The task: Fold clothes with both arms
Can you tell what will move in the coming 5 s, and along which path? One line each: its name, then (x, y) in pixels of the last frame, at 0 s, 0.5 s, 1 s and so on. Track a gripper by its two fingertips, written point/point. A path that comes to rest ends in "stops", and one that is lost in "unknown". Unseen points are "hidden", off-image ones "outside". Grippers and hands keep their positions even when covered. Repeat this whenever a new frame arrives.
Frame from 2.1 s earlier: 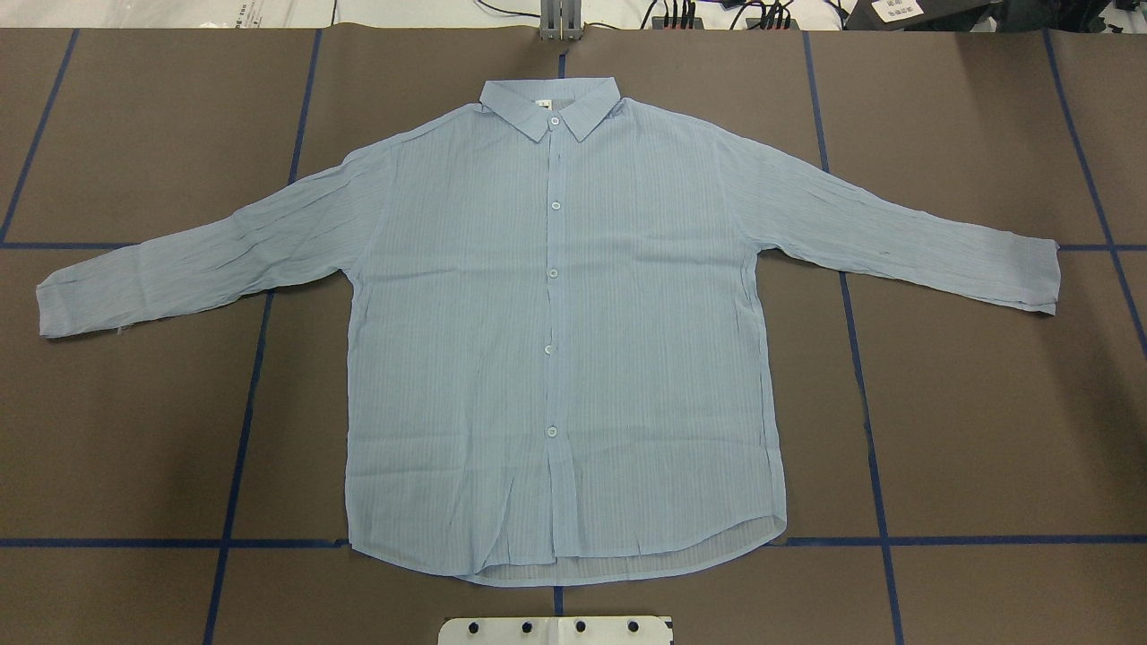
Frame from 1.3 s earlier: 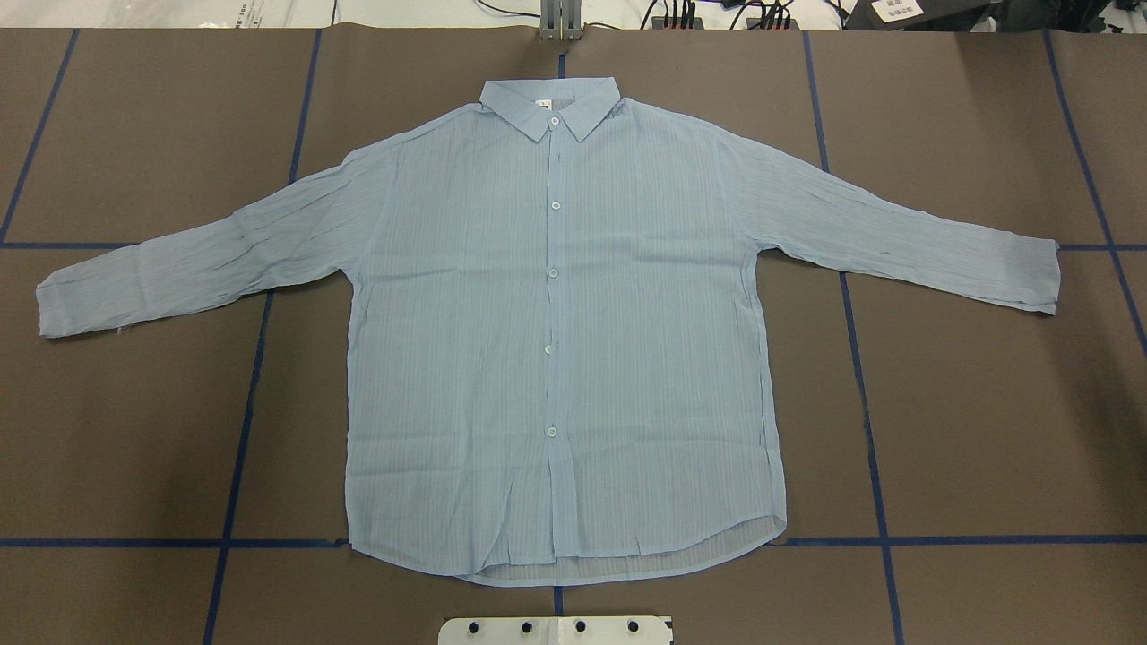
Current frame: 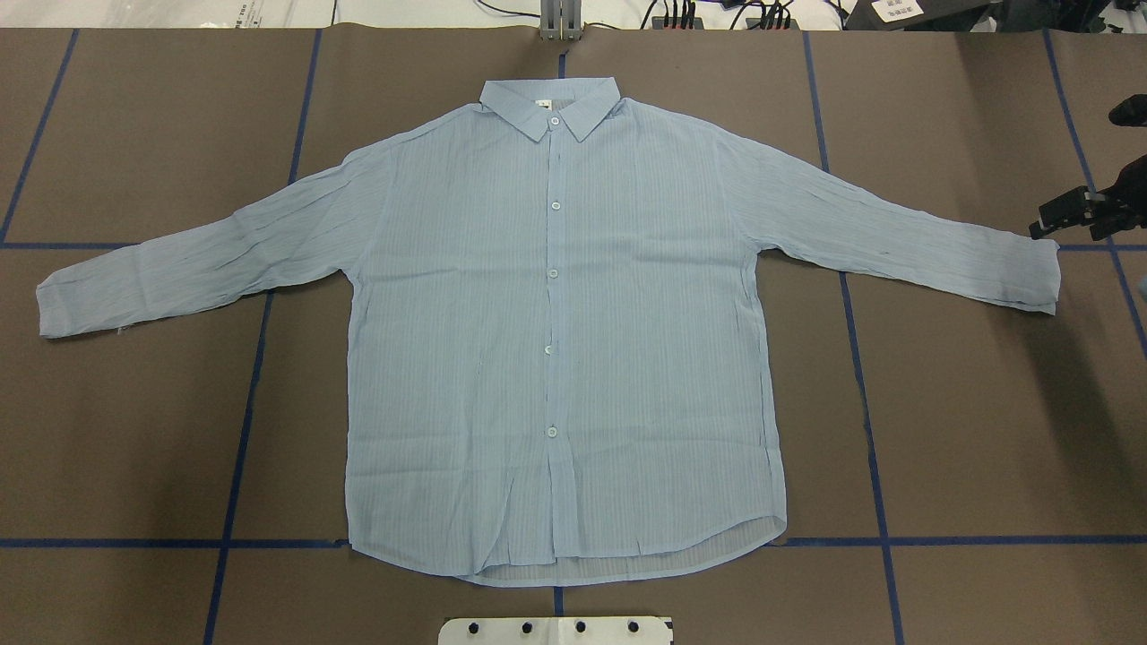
light blue button-up shirt: (557, 322) (557, 322) (557, 322) (557, 322) (557, 322) (556, 322) (553, 322) (544, 323) (528, 326) (516, 330) (516, 330)
robot's right gripper: (1033, 234)/(1090, 234) (1022, 239)/(1076, 241) (1024, 247)/(1074, 250) (1028, 252)/(1071, 254) (1028, 253)/(1068, 256) (1035, 251)/(1044, 252) (1017, 228)/(1017, 229) (884, 201)/(884, 201) (626, 183)/(627, 183) (466, 189)/(466, 189) (451, 196)/(457, 201)

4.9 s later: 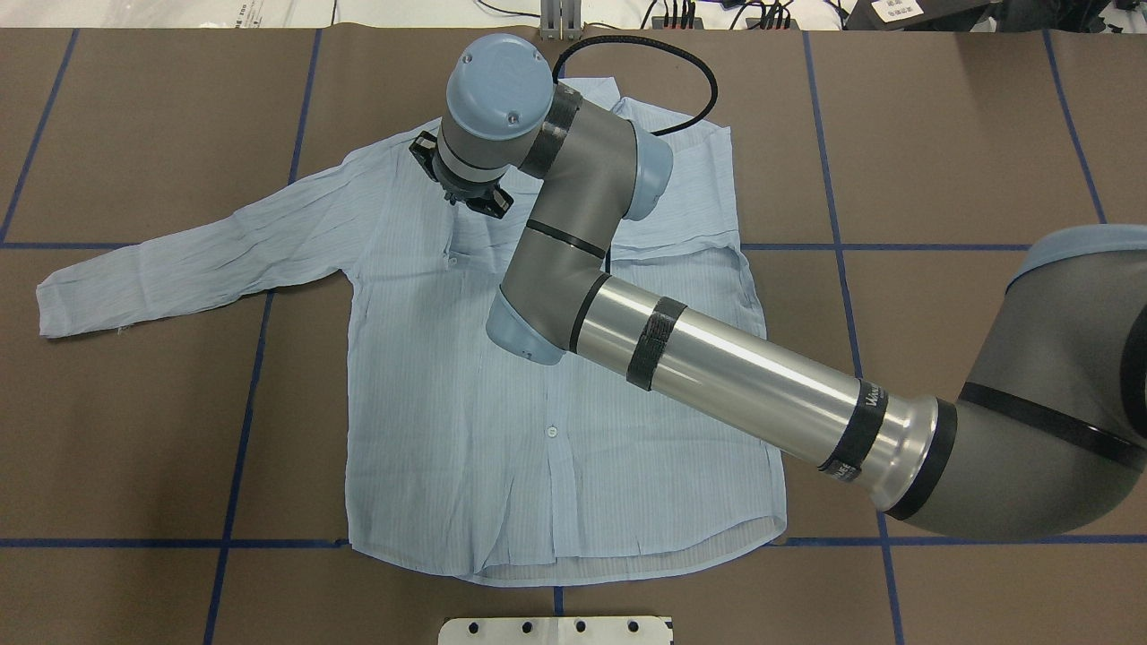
robot's left gripper: outside outside outside outside outside/(43, 255) (16, 259)/(67, 259) (33, 276)/(80, 277) (35, 286)/(77, 287) (37, 290)/(73, 290) (69, 280)/(70, 280) (150, 213)/(151, 213)
robot's right gripper: (452, 196)/(454, 197) (435, 181)/(470, 211) (461, 164)/(513, 209) (546, 163)/(597, 207) (590, 176)/(642, 217) (599, 181)/(651, 221) (601, 183)/(653, 223) (602, 185)/(654, 225) (601, 185)/(653, 225) (602, 185)/(654, 225) (626, 186)/(679, 223)

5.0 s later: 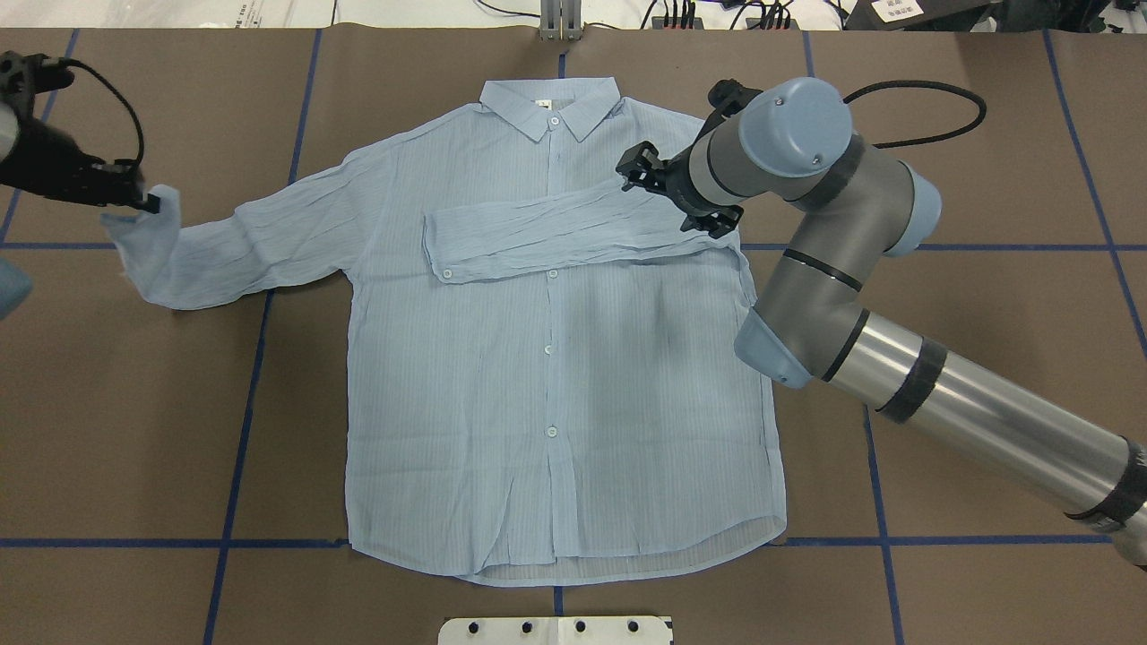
light blue button-up shirt: (529, 330) (550, 334) (558, 338) stops
robot's left gripper: (155, 211)/(156, 211) (380, 223)/(381, 222) (525, 200)/(525, 199) (587, 181)/(588, 180) (597, 203)/(624, 181) (571, 219)/(612, 186) (487, 248)/(526, 220) (441, 262)/(480, 238) (432, 259)/(471, 236) stops
robot's right gripper: (628, 186)/(681, 222) (713, 178)/(769, 209) (768, 190)/(826, 213) (780, 190)/(838, 214) (791, 192)/(849, 216) (783, 211)/(841, 240) (743, 322)/(799, 362) (746, 403)/(803, 444) (765, 461)/(824, 502) (769, 491)/(828, 534) (763, 500)/(819, 541)

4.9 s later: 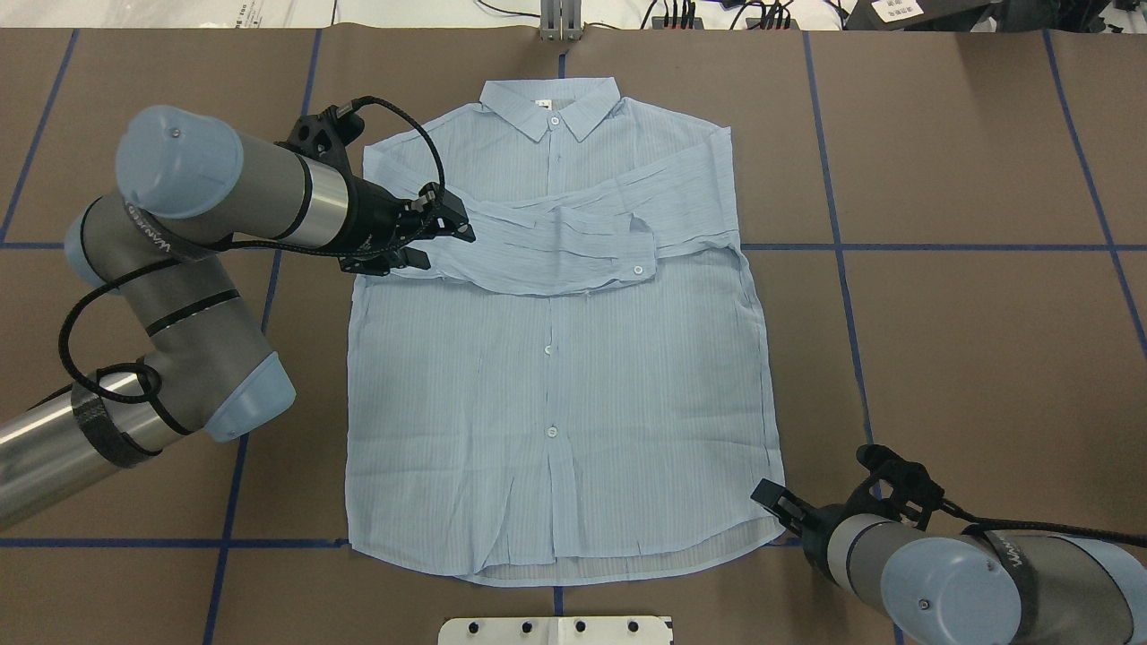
robot's left gripper: (429, 260)/(470, 236) (430, 261)/(471, 236) (429, 260)/(471, 235) (402, 269)/(445, 242) (359, 353)/(410, 328) (334, 502)/(390, 475) (336, 541)/(387, 517) (333, 543)/(381, 520) (341, 542)/(376, 525) (351, 547)/(377, 535) (360, 546)/(365, 544)
robot's right gripper: (765, 498)/(822, 540) (760, 504)/(816, 544) (764, 509)/(804, 538) (781, 518)/(781, 518) (794, 506)/(794, 506) stops

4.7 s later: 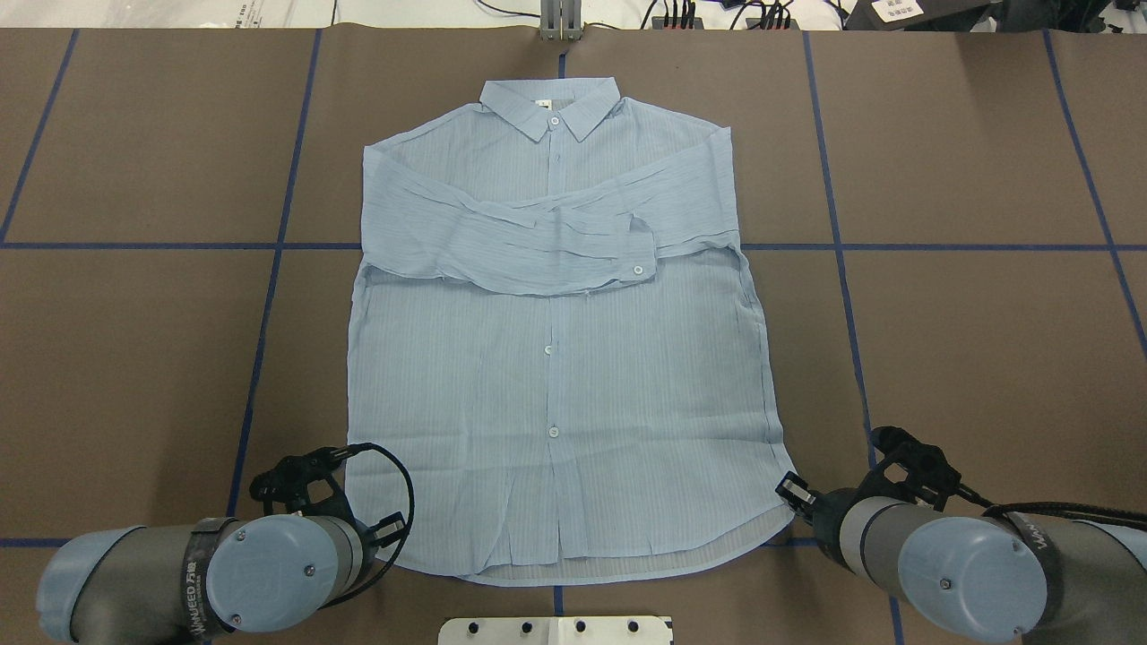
light blue button-up shirt: (561, 340) (559, 343) (558, 345) (556, 305) (553, 255) (550, 238) (550, 234) (550, 230) (550, 221) stops
robot's left gripper: (353, 548)/(376, 537) (359, 549)/(359, 549) (343, 554)/(343, 554) (359, 461)/(360, 461) (318, 286)/(318, 286) (329, 215)/(329, 215) (346, 200)/(346, 199) (352, 191)/(352, 191) (343, 158)/(343, 158) (345, 156)/(345, 156) (352, 153)/(352, 153)
robot's right gripper: (797, 504)/(797, 504) (799, 503)/(799, 503) (802, 481)/(802, 481) (826, 412)/(826, 412) (801, 307)/(801, 307) (775, 229)/(775, 229) (757, 172)/(757, 172) (736, 152)/(736, 152) (735, 138)/(735, 138) stops

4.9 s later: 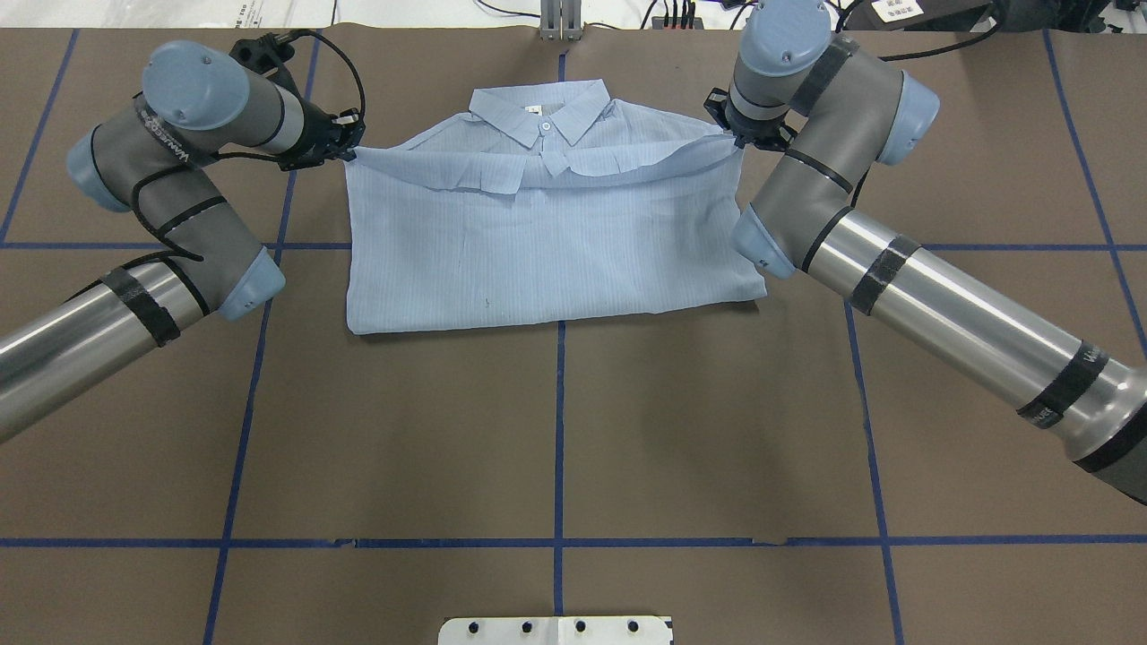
robot's left gripper: (351, 154)/(351, 153) (354, 152)/(354, 152) (349, 156)/(355, 153) (318, 148)/(329, 142) (304, 145)/(317, 138) (304, 144)/(319, 136) (302, 147)/(316, 139) stops
robot's right gripper: (741, 142)/(741, 142) (739, 143)/(739, 143) (733, 141)/(733, 141) (720, 126)/(730, 132) (717, 124)/(739, 137) (734, 198)/(764, 218) (736, 247)/(775, 280) (733, 267)/(769, 300) (734, 273)/(764, 302) (745, 287)/(746, 289) (749, 320)/(749, 320)

